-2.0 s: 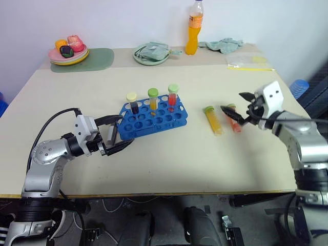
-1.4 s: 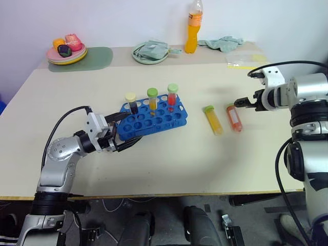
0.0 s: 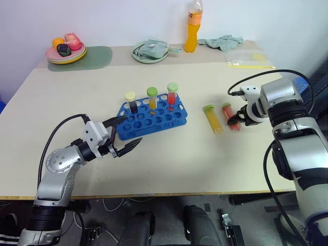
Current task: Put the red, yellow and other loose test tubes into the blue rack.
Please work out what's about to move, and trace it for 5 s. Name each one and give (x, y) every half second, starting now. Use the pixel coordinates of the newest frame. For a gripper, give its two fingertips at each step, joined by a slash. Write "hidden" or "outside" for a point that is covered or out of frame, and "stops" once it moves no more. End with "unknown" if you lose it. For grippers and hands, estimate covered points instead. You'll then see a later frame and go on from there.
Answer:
red test tube with light green cap: (231, 117) (225, 77) (196, 75) (170, 100) (170, 100) (174, 98) (174, 99) (173, 100) (174, 103) (174, 108) (174, 109)
left gripper: (128, 117)/(142, 137) (127, 114)/(140, 136) (123, 110)/(136, 133) (124, 110)/(137, 133) (123, 113)/(137, 136) (127, 108)/(140, 132) (127, 109)/(140, 132) (127, 110)/(140, 133) (125, 112)/(139, 135) (124, 114)/(138, 137) (127, 114)/(141, 136)
right gripper: (227, 123)/(231, 119) (215, 87)/(225, 85) (186, 85)/(200, 83) (165, 105)/(176, 101) (165, 106)/(175, 102) (168, 104)/(179, 101) (167, 105)/(178, 102) (167, 105)/(177, 103) (165, 107)/(178, 103) (166, 112)/(183, 104) (185, 119)/(200, 109)

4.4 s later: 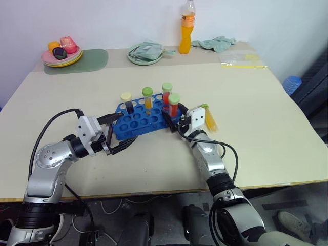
yellow test tube with green cap: (210, 118) (210, 118) (211, 118) (213, 119) (216, 118) (213, 90) (206, 59) (170, 90) (153, 104) (151, 105) (150, 104)
left gripper: (124, 114)/(138, 137) (126, 115)/(139, 137) (135, 111)/(147, 134) (136, 111)/(149, 133) (136, 112)/(149, 134) (135, 113)/(149, 134) (132, 114)/(146, 135) (127, 116)/(140, 137) (122, 120)/(136, 141) stops
right gripper: (162, 110)/(179, 103) (180, 120)/(198, 108) (202, 117)/(209, 116) (207, 125)/(211, 123) (213, 125)/(217, 118) (209, 99)/(215, 96) (194, 72)/(208, 72) (162, 100)/(175, 97) (148, 112)/(159, 108) (146, 113)/(157, 109) (146, 112)/(156, 108)

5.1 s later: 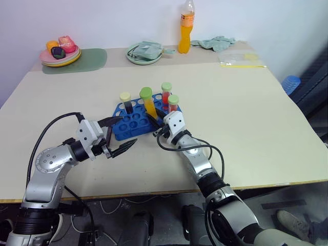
red test tube with light green cap: (173, 109) (173, 109) (173, 109) (173, 109) (176, 109) (177, 109) stops
yellow test tube with green cap: (150, 104) (151, 107) (152, 111) (154, 114) (156, 113) (157, 113) (157, 113) (157, 113) stops
dark test tube with cream cap: (107, 135) (107, 135) (107, 135) (107, 135) (109, 134) (109, 134) (107, 134) (109, 129) (119, 118) (130, 108) (136, 109)
left gripper: (124, 117)/(137, 139) (119, 117)/(134, 138) (114, 116)/(129, 137) (96, 114)/(111, 134) (103, 122)/(107, 129) (110, 126)/(107, 126) (112, 131)/(108, 130) (114, 128)/(113, 128) (121, 116)/(124, 119) (127, 104)/(136, 110) (132, 107)/(142, 112)
right gripper: (146, 112)/(156, 108) (155, 121)/(165, 112) (166, 133)/(177, 116) (178, 144)/(187, 120) (171, 148)/(176, 120) (168, 150)/(170, 121) (168, 151)/(171, 122) (168, 150)/(172, 121) (170, 147)/(176, 120) (173, 145)/(180, 118) (175, 142)/(182, 116)

